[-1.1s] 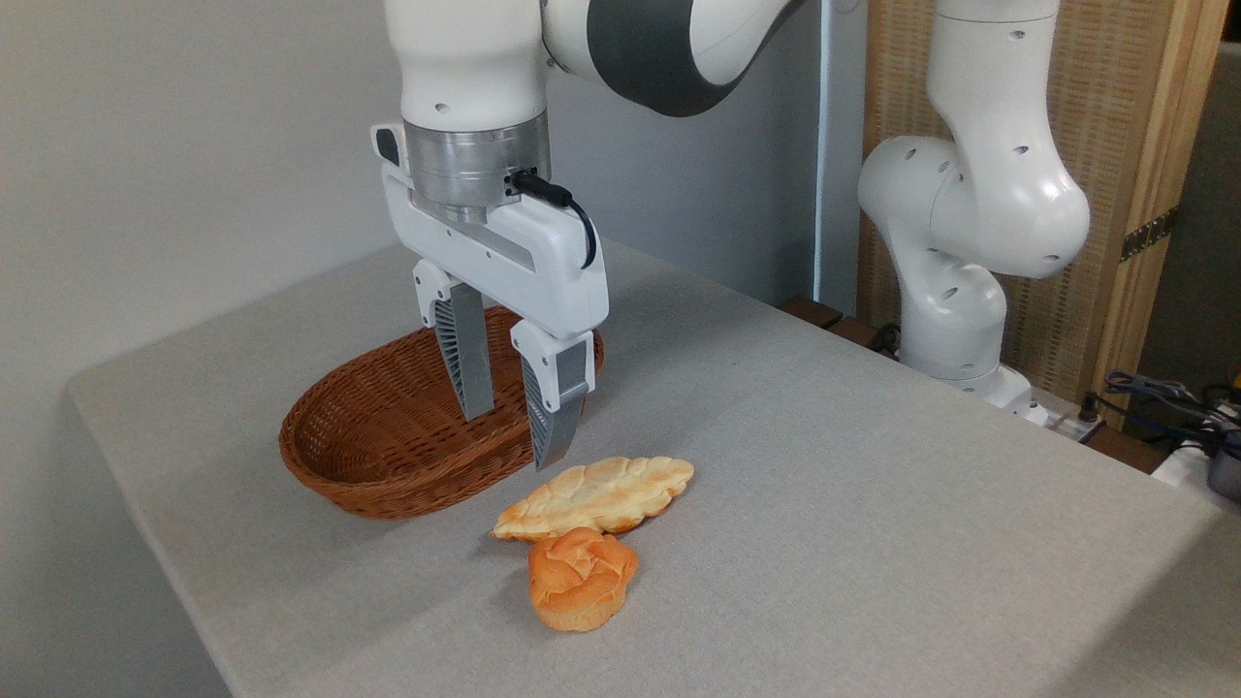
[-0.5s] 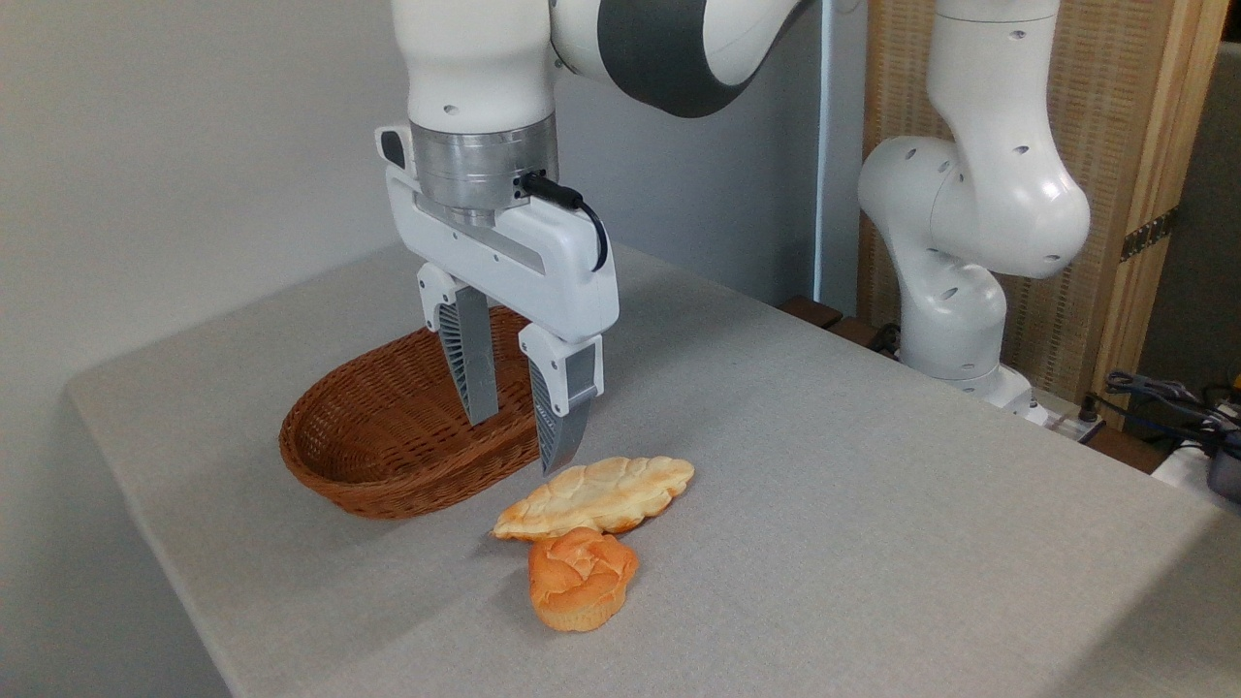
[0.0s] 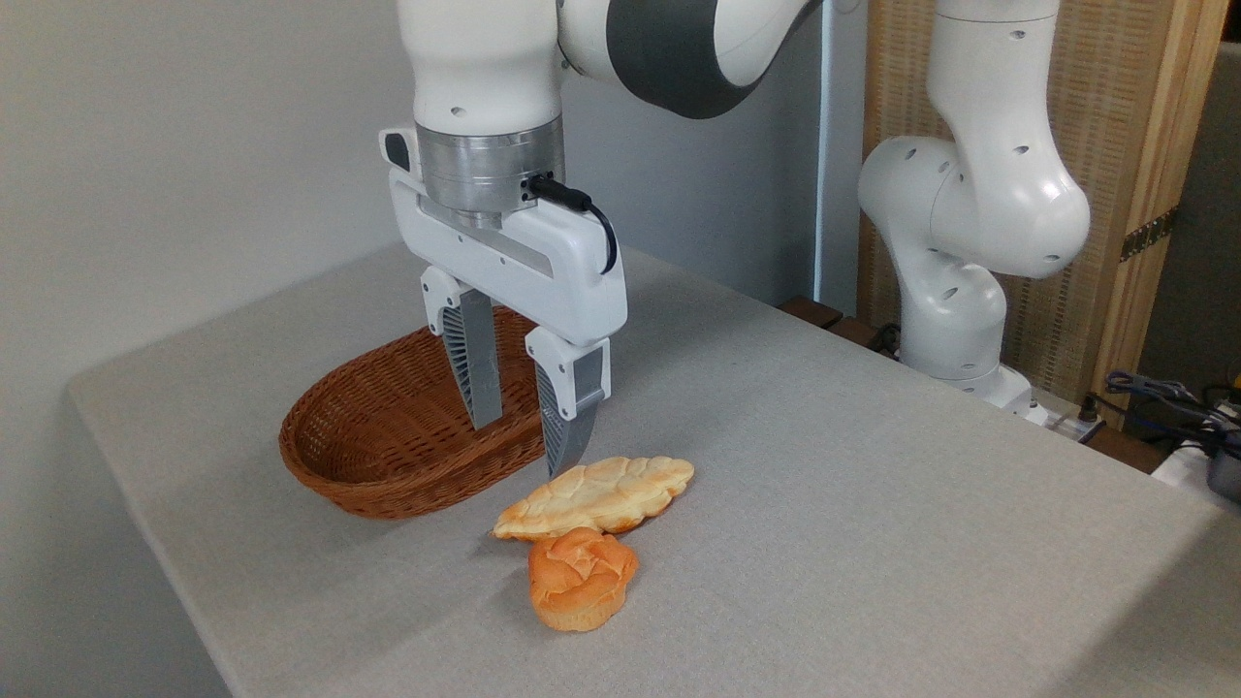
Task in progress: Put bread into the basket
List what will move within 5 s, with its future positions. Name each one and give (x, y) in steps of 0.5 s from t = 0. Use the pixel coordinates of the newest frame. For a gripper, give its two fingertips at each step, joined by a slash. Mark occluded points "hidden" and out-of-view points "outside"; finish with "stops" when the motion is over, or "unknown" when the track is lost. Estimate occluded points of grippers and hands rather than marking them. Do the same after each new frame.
round orange bread roll: (582, 580) (582, 580) (582, 580) (582, 580) (582, 580) (582, 580) (581, 581) (581, 582) (580, 583) (568, 579) (513, 531)
robot gripper: (489, 425)/(558, 475) (489, 425)/(558, 475) (489, 424)/(558, 474) (490, 419)/(558, 469) (498, 419)/(562, 469) (539, 498)/(604, 558) (553, 541)/(614, 603) (553, 548)/(607, 607) (553, 555)/(601, 610) (546, 553)/(580, 593) (493, 502)/(524, 541)

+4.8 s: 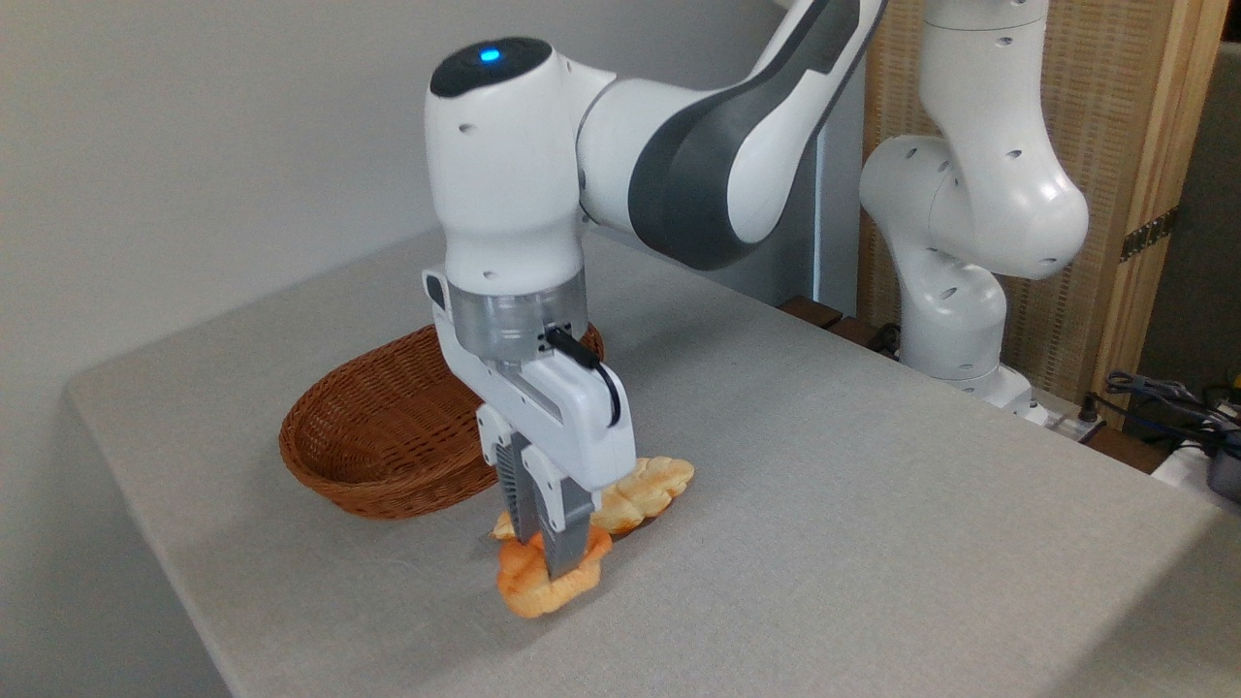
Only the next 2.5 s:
round orange bread roll: (551, 568) (458, 475) (427, 419) (415, 407) (423, 438) (423, 438)
robot gripper: (531, 539)/(562, 578) (434, 446)/(467, 485) (404, 393)/(438, 431) (384, 360)/(424, 402) (381, 359)/(430, 407) (380, 361)/(432, 409)

